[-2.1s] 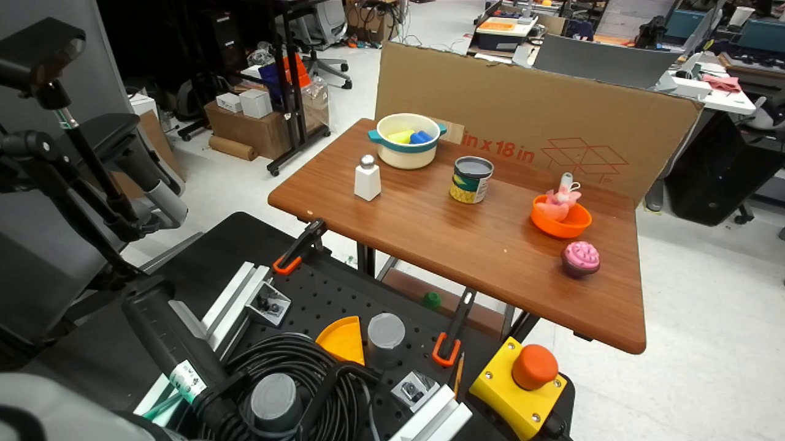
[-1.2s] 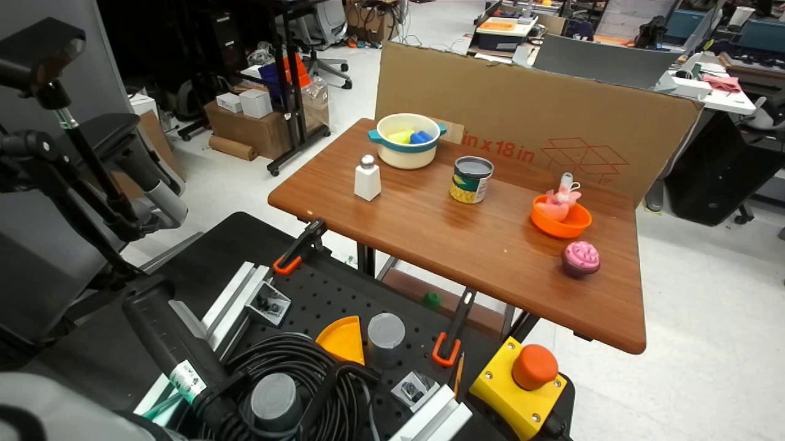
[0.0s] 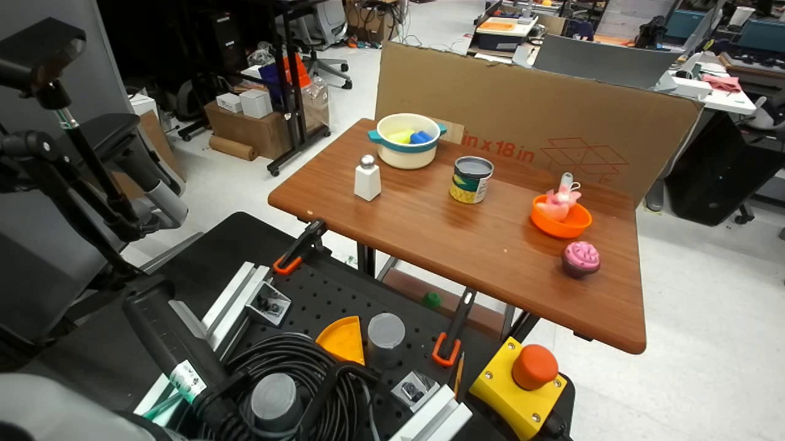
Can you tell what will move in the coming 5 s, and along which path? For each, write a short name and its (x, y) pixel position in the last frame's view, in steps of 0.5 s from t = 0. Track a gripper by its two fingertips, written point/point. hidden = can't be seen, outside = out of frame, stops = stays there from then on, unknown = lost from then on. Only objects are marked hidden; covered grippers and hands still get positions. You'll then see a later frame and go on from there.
gripper: outside outside outside outside outside outside outside/(709, 4) outside outside/(714, 12) (780, 80)/(682, 50) (735, 118)/(650, 84)

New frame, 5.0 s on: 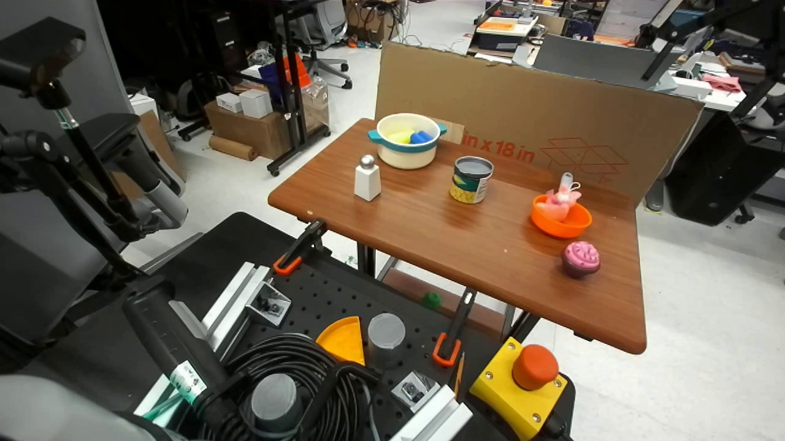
gripper: (735, 118)/(650, 84) (732, 126)/(650, 92) (758, 127)/(665, 100) (737, 124)/(651, 95) (741, 126)/(654, 97) (700, 159)/(619, 133) (677, 178)/(601, 152) (707, 174)/(622, 155) (707, 173)/(623, 154) (724, 172)/(634, 156) (721, 175)/(632, 159)

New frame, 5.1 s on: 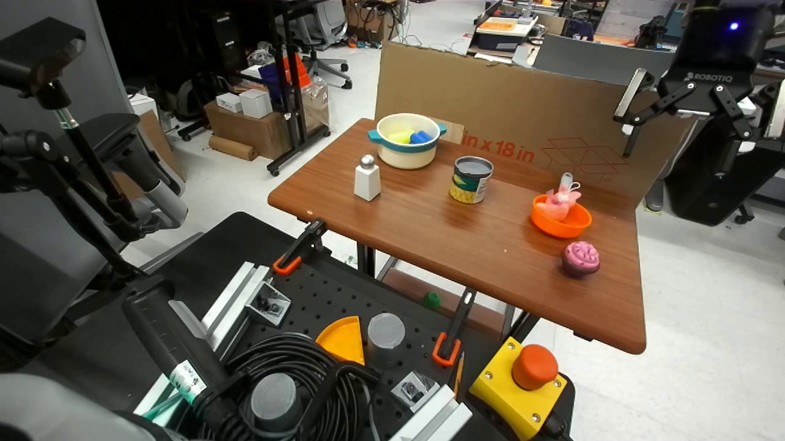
gripper: (720, 175)/(632, 160) (715, 171)/(629, 155) (713, 167)/(628, 150) (702, 164)/(621, 142) (715, 163)/(631, 144) (725, 159)/(643, 145) (732, 146)/(653, 138) (700, 143)/(636, 128) (709, 150)/(642, 132) (711, 155)/(641, 134) (696, 148)/(625, 129)

